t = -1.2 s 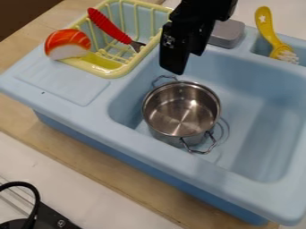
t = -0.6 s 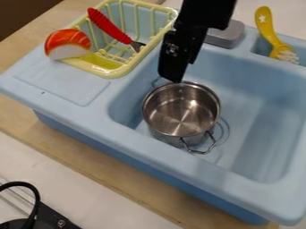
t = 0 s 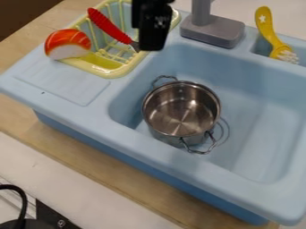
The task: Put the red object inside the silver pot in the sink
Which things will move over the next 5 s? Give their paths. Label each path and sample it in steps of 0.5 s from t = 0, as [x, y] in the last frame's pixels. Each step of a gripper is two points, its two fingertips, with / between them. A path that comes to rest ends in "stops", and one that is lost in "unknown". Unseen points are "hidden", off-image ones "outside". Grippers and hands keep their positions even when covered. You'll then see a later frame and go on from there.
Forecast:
red-handled fork: [122, 37] [122, 37] [122, 37] [122, 37] [122, 37] [122, 37] [123, 37] [123, 37] [123, 36] [123, 30] [126, 15]
black robot gripper: [151, 49]/[142, 29] [143, 29]/[112, 13] [135, 22]/[89, 18] [117, 10]/[81, 21] [110, 5]/[83, 25] [117, 9]/[96, 29] [117, 16]/[99, 33] [117, 24]/[101, 38] [116, 33]/[103, 43] [115, 24]/[102, 34] [121, 7]/[107, 14]

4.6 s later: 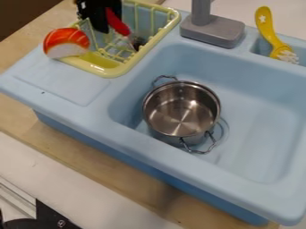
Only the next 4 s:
red-handled fork: [122, 29] [127, 11] [150, 3] [153, 3] [156, 27] [165, 56] [181, 79] [179, 84] [177, 89]
black robot gripper: [115, 22]/[101, 32] [123, 4]/[109, 9] outside outside outside [161, 38]/[143, 44] [174, 61]/[156, 70] [174, 61]/[150, 73] [174, 61]/[144, 76]

